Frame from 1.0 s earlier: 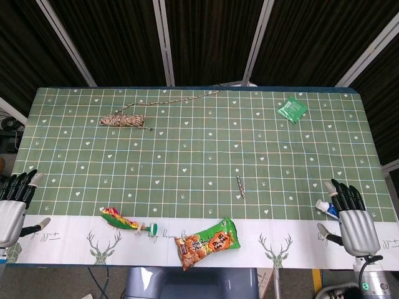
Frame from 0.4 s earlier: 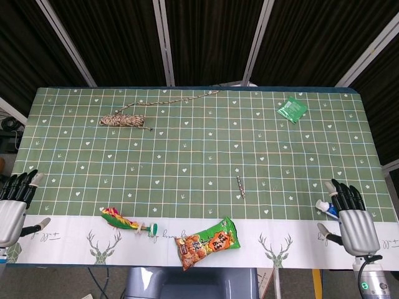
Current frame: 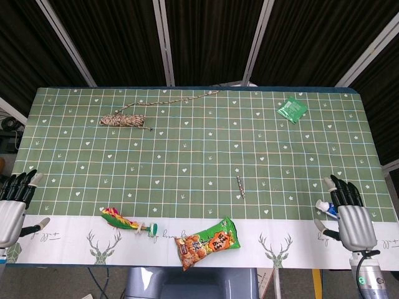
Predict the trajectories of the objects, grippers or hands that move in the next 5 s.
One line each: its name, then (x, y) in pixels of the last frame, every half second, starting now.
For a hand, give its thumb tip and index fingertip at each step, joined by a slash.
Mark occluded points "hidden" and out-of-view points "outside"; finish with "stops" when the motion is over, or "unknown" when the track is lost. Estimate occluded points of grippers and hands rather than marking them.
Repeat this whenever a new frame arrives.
right robot hand: (315, 220)/(325, 178) (267, 203)/(276, 163) (247, 195)/(257, 158) (246, 198)/(256, 163) (244, 200)/(253, 166) (243, 198)/(252, 165) (243, 196)/(252, 162) (245, 191)/(254, 158) (241, 190)/(251, 164) (243, 186)/(251, 169) (246, 188)/(252, 175)

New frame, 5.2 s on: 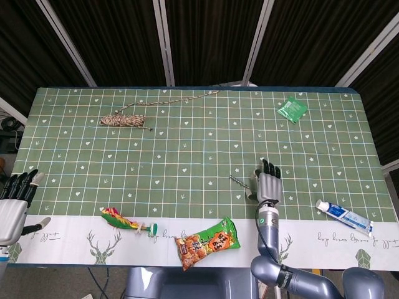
small metal drill bit: (239, 182) (239, 182) (240, 182) (240, 182) (240, 182) (239, 180) (243, 176) (251, 175) (262, 173) (273, 177) (281, 182)
right robot hand: (247, 189)/(252, 177) (249, 189)/(252, 181) (248, 189)/(252, 182) (248, 187)/(251, 183) (247, 186)/(250, 182) (245, 185)/(248, 181) (248, 180)/(250, 176) (253, 177)/(256, 173) (262, 176)/(264, 172) (273, 179)/(275, 175) (281, 184)/(283, 180)

